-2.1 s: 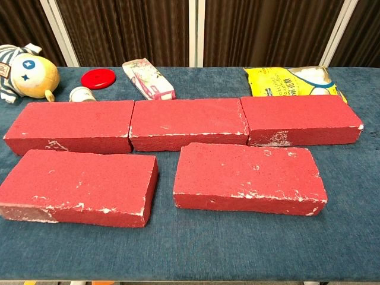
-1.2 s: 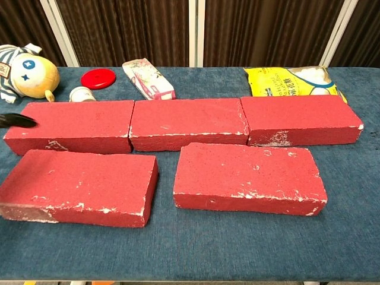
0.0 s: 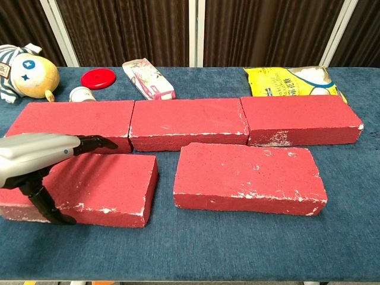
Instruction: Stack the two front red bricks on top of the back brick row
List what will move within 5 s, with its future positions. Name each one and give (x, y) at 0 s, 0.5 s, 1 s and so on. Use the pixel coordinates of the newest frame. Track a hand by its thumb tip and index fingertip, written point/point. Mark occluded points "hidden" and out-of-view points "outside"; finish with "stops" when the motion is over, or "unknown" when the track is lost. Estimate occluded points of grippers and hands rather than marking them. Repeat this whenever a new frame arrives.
red brick: (78, 188) (78, 188) (77, 189) (77, 185) (70, 154) (75, 104) (99, 109) (102, 110) stops
left robot hand: (75, 221)/(118, 147) (77, 218)/(115, 147) (77, 220)/(115, 152) (79, 216)/(113, 149) (70, 184)/(102, 117) (78, 129)/(101, 70) (106, 129)/(124, 80) (109, 129)/(128, 83) (107, 130)/(126, 84) (107, 132)/(129, 85) (109, 130)/(132, 82)

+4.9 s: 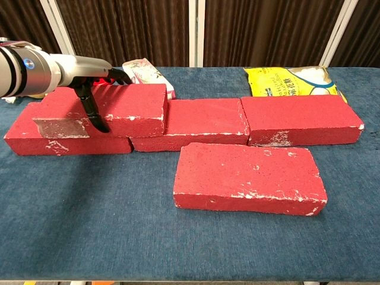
red brick: (248, 179) (248, 179) (248, 179) (248, 179) (248, 179) (248, 179) (248, 179) (246, 179) (263, 142) (271, 94) (252, 94)
left robot hand: (109, 131)/(131, 83) (110, 125)/(135, 74) (17, 78)/(28, 3) outside outside outside outside outside outside outside outside
right robot hand: outside outside outside (325, 207)/(275, 132) (300, 208)/(256, 139) (279, 211)/(242, 143) (273, 213)/(239, 142) (268, 210)/(238, 138) (291, 174)/(249, 96) (295, 119)/(255, 55) (275, 114)/(237, 59)

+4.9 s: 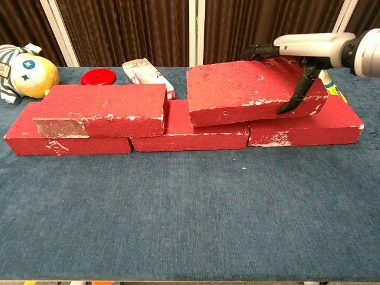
red brick: (255, 91) (241, 103) (241, 104) (238, 105) (230, 101) (228, 103) (226, 105) (224, 106) stops
right robot hand: (278, 112)/(240, 56) (263, 121)/(227, 69) (262, 122)/(228, 72) (258, 124)/(225, 74) (252, 120)/(220, 69) (249, 122)/(217, 71) (246, 123)/(215, 73) (244, 123)/(213, 74) (243, 125)/(211, 75) (242, 125)/(211, 76) (243, 128)/(211, 78)

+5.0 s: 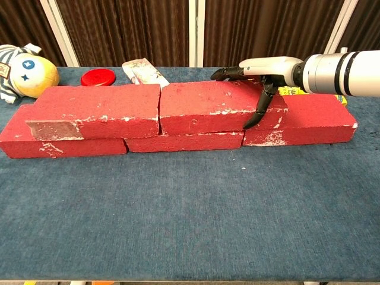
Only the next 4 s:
right robot hand: (243, 128)/(211, 78) (250, 118)/(216, 65) (287, 87)/(257, 30) (290, 95)/(265, 45) (289, 103)/(265, 56) (284, 105)/(256, 59) (282, 105)/(254, 58) (306, 101)/(273, 46) outside

